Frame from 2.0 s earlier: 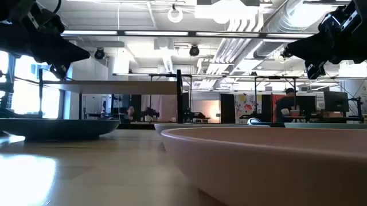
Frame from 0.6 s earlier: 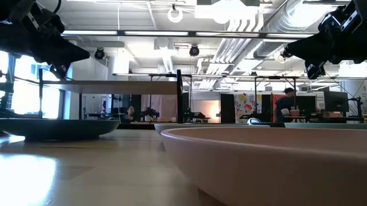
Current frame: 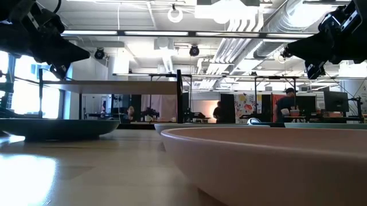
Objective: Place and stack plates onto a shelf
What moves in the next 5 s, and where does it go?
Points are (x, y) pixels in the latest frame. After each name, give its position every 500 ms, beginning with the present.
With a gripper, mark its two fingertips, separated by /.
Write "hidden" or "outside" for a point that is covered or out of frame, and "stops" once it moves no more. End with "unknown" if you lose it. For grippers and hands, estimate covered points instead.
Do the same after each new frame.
robot's left gripper: (90, 57)/(90, 57) (90, 57)/(90, 57) (93, 44)/(93, 44) (94, 42)/(94, 42) (96, 46)/(96, 46) (96, 50)/(96, 50) (94, 21)/(94, 21) outside outside (123, 12)/(123, 12) (125, 16)/(125, 16)
robot's right gripper: (287, 47)/(286, 49) (287, 47)/(287, 48) (287, 47)/(286, 49) (287, 47)/(286, 48) (285, 48)/(284, 50) (285, 40)/(284, 41) (292, 4)/(291, 6) (287, 6)/(287, 7) (278, 7)/(278, 8) (272, 40)/(272, 40) (264, 61)/(265, 60)

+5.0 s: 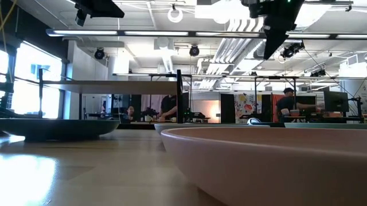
dark blue plate: (283, 128) (283, 128) (283, 128) (283, 128) (283, 128) (283, 128) (282, 126) (279, 119) (273, 108) (260, 90) (240, 63)
robot's left gripper: (125, 16)/(125, 16) (125, 16)/(125, 16) (124, 16)/(125, 16) (124, 16)/(124, 16) (124, 17)/(124, 17) (124, 17)/(124, 17) (124, 17)/(124, 17) (124, 18)/(124, 18) (123, 18)/(123, 18) (121, 24)/(124, 19) (127, 17)/(129, 12)
robot's right gripper: (264, 61)/(265, 60) (268, 86)/(270, 85) (278, 110)/(280, 108) (276, 121)/(278, 120) (279, 127)/(280, 126) (282, 134)/(283, 132) (283, 132)/(283, 132) (276, 120)/(276, 120) (262, 102)/(262, 102) (258, 91)/(258, 91) (239, 61)/(239, 61)

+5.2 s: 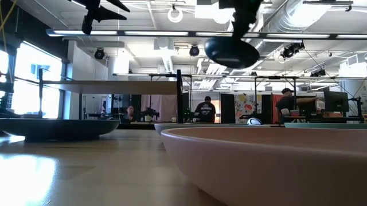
dark blue plate: (232, 52) (211, 27) (200, 21) (203, 40) (203, 43) (203, 45) (202, 44) (199, 41) (199, 39) (197, 41) (194, 43)
robot's left gripper: (128, 17)/(130, 12) (137, 4)/outside (154, 20)/(158, 15) (156, 41)/(160, 36) (161, 59)/(166, 55) (168, 53)/(172, 48) (166, 56)/(170, 51) (167, 54)/(168, 54) (167, 54)/(168, 54) (166, 56)/(166, 56) (164, 58)/(164, 58)
robot's right gripper: (229, 45)/(229, 45) (214, 22)/(214, 22) (216, 18)/(216, 18) (226, 35)/(226, 35) (225, 37)/(225, 37) (226, 37)/(226, 37) (224, 37)/(224, 37) (217, 34)/(217, 34) (217, 34)/(217, 34) (222, 36)/(216, 35) (222, 36)/(216, 34)

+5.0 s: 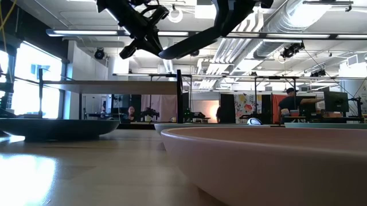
dark blue plate: (194, 43) (189, 48) (159, 48) (135, 53) (133, 63) (142, 71) (147, 73) (150, 76) (151, 75) (156, 75) (157, 76)
wooden shelf with black frame: (111, 102) (111, 102) (111, 102) (111, 102) (111, 102) (111, 102) (111, 102) (111, 102) (113, 102) (117, 102) (120, 102)
robot's left gripper: (164, 58)/(164, 58) (158, 55)/(158, 55) (133, 53)/(133, 53) (102, 56)/(102, 56) (105, 64)/(105, 64) (118, 74)/(118, 74) (121, 78)/(122, 78) (123, 77)/(127, 76) (118, 78)/(122, 76) (129, 60)/(132, 58) (131, 45)/(134, 42)
robot's right gripper: (222, 36)/(216, 34) (230, 35)/(224, 33) (233, 22)/(228, 21) (234, 22)/(229, 21) (234, 22)/(229, 21) (234, 21)/(230, 21) (234, 21)/(230, 21) (234, 21)/(230, 21) (234, 21)/(230, 21) (234, 21)/(230, 21) (240, 23)/(237, 24)

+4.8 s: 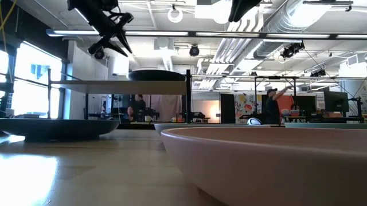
light green plate: (336, 132) (336, 132) (336, 132) (336, 132) (336, 132) (332, 129) (322, 122) (305, 109) (271, 73) (248, 49) (231, 47)
robot's left gripper: (128, 55)/(131, 53) (137, 27)/(139, 22) (144, 28)/(146, 23) (150, 47)/(153, 43) (155, 48)/(158, 43) (155, 48)/(158, 43) (155, 48)/(157, 43) (156, 47)/(159, 42) (173, 33)/(175, 27) (173, 35)/(176, 27) (170, 42)/(174, 34)
robot's right gripper: (234, 21)/(230, 21) (262, 39)/(260, 42) (303, 92)/(304, 95) (306, 107)/(309, 110) (307, 121)/(310, 122) (307, 136)/(309, 135) (312, 135)/(312, 134) (289, 95)/(289, 95) (260, 55)/(260, 55) (246, 36)/(246, 36) (245, 36)/(245, 36)

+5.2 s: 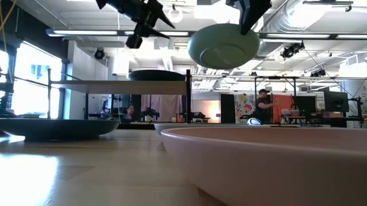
light green plate: (224, 46) (210, 41) (201, 36) (199, 37) (198, 37) (196, 37) (193, 40) (190, 43) (177, 49) (158, 59) (154, 65)
robot's left gripper: (170, 38)/(174, 30) (159, 36)/(164, 29) (158, 38)/(163, 32) (165, 51)/(170, 45) (167, 50)/(170, 46) (168, 49)/(169, 48) (166, 51)/(167, 50) (164, 53)/(164, 53) (154, 52)/(154, 51) (130, 61)/(130, 61) (130, 69)/(131, 69)
robot's right gripper: (241, 35)/(241, 35) (232, 32)/(232, 32) (225, 28)/(225, 28) (224, 29)/(224, 29) (221, 29)/(221, 29) (219, 28)/(219, 28) (221, 29)/(217, 28) (227, 27)/(222, 26) (232, 29)/(227, 28) stops

